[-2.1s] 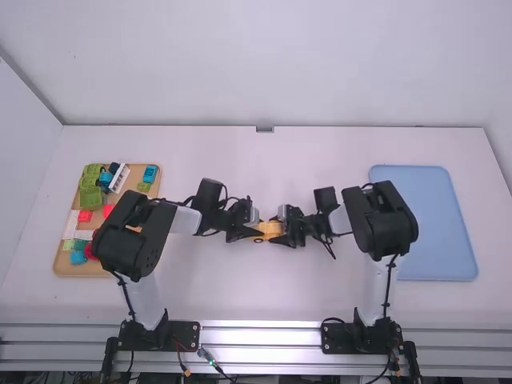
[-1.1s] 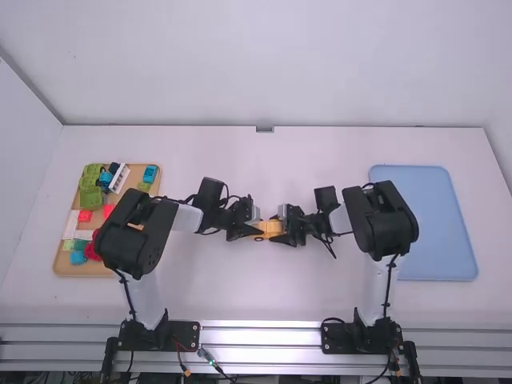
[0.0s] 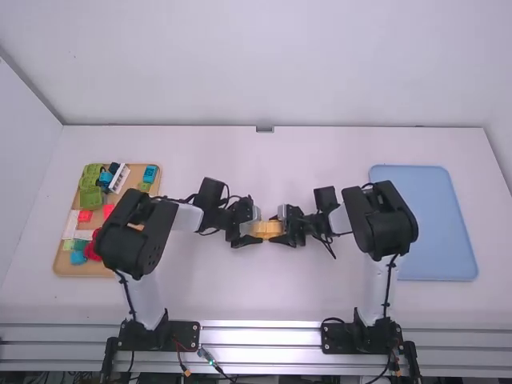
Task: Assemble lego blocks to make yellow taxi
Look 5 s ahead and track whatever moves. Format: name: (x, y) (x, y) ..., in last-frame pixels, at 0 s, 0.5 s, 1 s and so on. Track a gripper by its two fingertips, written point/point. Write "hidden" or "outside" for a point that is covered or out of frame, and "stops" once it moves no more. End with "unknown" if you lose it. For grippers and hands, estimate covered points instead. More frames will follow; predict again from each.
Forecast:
robot's left gripper: (260, 215)/(261, 241) (261, 218)/(261, 220) (261, 223)/(261, 223) (263, 228)/(263, 228) (265, 227)/(265, 227) (257, 195)/(259, 208) (225, 161)/(245, 183) (183, 161)/(211, 167) (147, 181)/(177, 177) (126, 214)/(159, 217) (130, 228)/(157, 231)
robot's right gripper: (270, 239)/(270, 222) (270, 239)/(270, 222) (270, 239)/(270, 221) (270, 239)/(270, 221) (272, 238)/(272, 220) (270, 234)/(270, 217) (270, 237)/(272, 211) (276, 239)/(280, 214) (286, 225)/(292, 197) (281, 206)/(290, 177) (280, 201)/(292, 173)

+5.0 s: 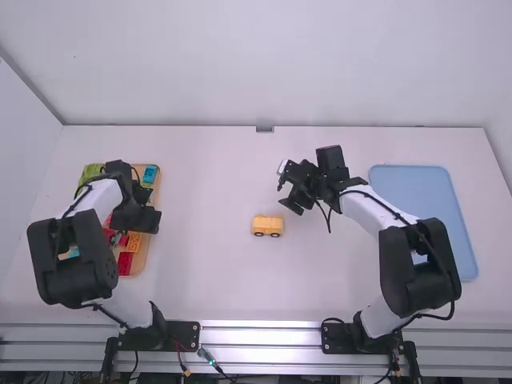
orange-yellow lego brick: (134, 241) (134, 241) (134, 241) (134, 241) (134, 241) (134, 241) hidden hidden (150, 190) (217, 180) (239, 178)
robot's left gripper: (130, 228)/(157, 231) (132, 239)/(152, 240) (126, 239)/(146, 239) (130, 243)/(145, 243) (130, 246)/(144, 246) (132, 247)/(145, 247) (134, 247)/(143, 247) (134, 240)/(142, 240) (136, 208)/(145, 207) (214, 182)/(219, 188) (243, 178)/(246, 185)
robot's right gripper: (280, 201)/(292, 173) (279, 200)/(292, 172) (279, 200)/(292, 172) (279, 199)/(292, 172) (279, 199)/(292, 172) (279, 199)/(292, 172) (279, 199)/(292, 171) (278, 199)/(291, 172) (266, 186)/(281, 159) (254, 191)/(259, 161) (260, 195)/(256, 166)

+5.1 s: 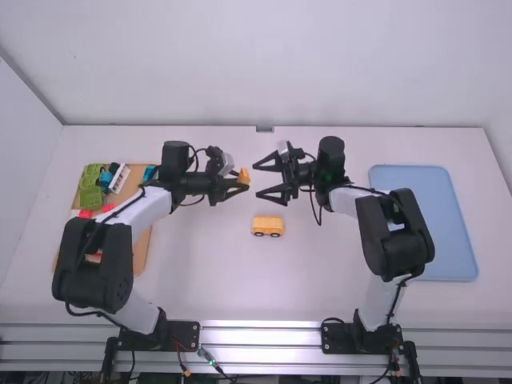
orange-yellow lego brick: (243, 178) (248, 179) (252, 181) (262, 182) (272, 182) (282, 186) hidden (313, 226) stops
robot's left gripper: (245, 178)/(248, 186) (257, 184)/(258, 192) (256, 184)/(257, 192) (256, 180)/(258, 197) (246, 173)/(256, 198) (236, 162)/(252, 187) (236, 162)/(251, 187) (236, 162)/(251, 187) (235, 163)/(251, 187) (234, 164)/(250, 188) (239, 171)/(250, 198)
robot's right gripper: (258, 195)/(254, 168) (254, 192)/(251, 172) (252, 187)/(251, 179) (252, 187)/(251, 179) (261, 175)/(263, 169) (288, 193)/(295, 188) (310, 217)/(313, 209) (305, 230)/(306, 221) (304, 235)/(305, 219) (297, 234)/(299, 207) (302, 210)/(306, 179)

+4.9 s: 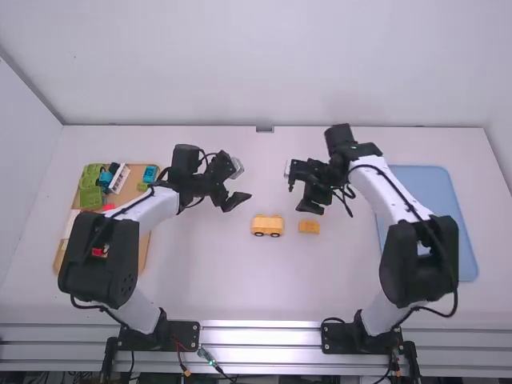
robot's left gripper: (236, 169)/(250, 195) (246, 178)/(251, 208) (254, 190)/(255, 220) (256, 188)/(257, 218) (257, 188)/(258, 217) (257, 188)/(258, 217) (256, 187)/(258, 216) (262, 201)/(260, 231) (269, 207)/(266, 236) stops
robot's right gripper: (297, 210)/(301, 180) (304, 225)/(309, 195) (305, 234)/(310, 205) (307, 233)/(310, 209) (307, 233)/(309, 211) (307, 231)/(308, 216) (308, 230)/(309, 219) (308, 230)/(308, 221) (309, 230)/(309, 222) (309, 226)/(309, 217) (306, 225)/(306, 217)

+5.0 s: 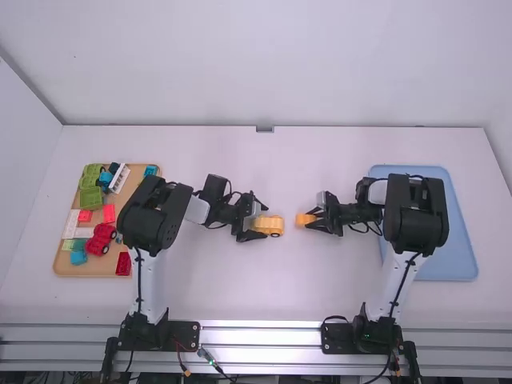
orange-yellow lego brick: (306, 219) (297, 214) (296, 214) (294, 214) (286, 214) (278, 214) (273, 215) (271, 217) stops
robot's right gripper: (306, 225)/(306, 217) (297, 219)/(296, 211) (296, 219)/(295, 211) (295, 219)/(294, 211) (289, 215)/(288, 206) (280, 214)/(280, 205) (269, 222)/(269, 213) (268, 222)/(269, 214) (267, 224)/(268, 216) (271, 224)/(271, 216) (267, 226)/(267, 217)

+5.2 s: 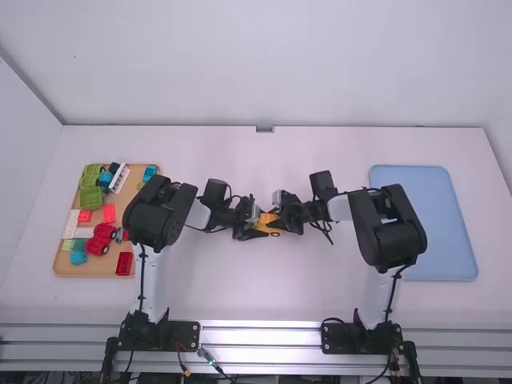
robot's right gripper: (267, 225)/(267, 217) (267, 227)/(268, 218) (266, 227)/(267, 219) (267, 227)/(268, 218) (267, 226)/(268, 218) (267, 226)/(268, 217) (269, 228)/(271, 217) (269, 228)/(271, 215) (269, 227)/(271, 214) (266, 228)/(267, 210) (273, 216)/(276, 196)

